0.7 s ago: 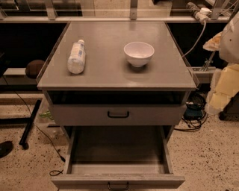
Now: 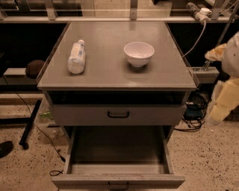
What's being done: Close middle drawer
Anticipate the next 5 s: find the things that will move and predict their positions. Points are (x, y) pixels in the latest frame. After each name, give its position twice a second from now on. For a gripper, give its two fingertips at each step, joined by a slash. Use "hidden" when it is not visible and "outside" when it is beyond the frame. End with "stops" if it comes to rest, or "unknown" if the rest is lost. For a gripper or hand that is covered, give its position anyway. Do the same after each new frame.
robot gripper: (205, 56)/(211, 123) (203, 84)/(201, 148) (200, 111)/(192, 173) (197, 117)/(187, 177) (193, 122)/(182, 181) (189, 133)/(178, 185) (184, 144)/(174, 188) (177, 156)/(168, 189) (170, 168)/(165, 184) (167, 177)/(166, 181) (166, 180)/(165, 184)

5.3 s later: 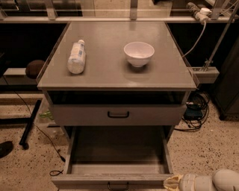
gray drawer with black handle: (118, 157) (118, 154) (118, 152) (118, 145) (118, 131) (118, 131) (118, 130) (118, 129) stops
robot gripper: (164, 181)/(164, 185) (161, 177)/(160, 185) (158, 173)/(157, 184) (157, 164)/(155, 185) (160, 147)/(155, 187) (162, 145)/(155, 183) (162, 144)/(154, 179) (161, 142)/(154, 175) (161, 141)/(153, 170) (169, 139)/(161, 170) (177, 138)/(169, 170)

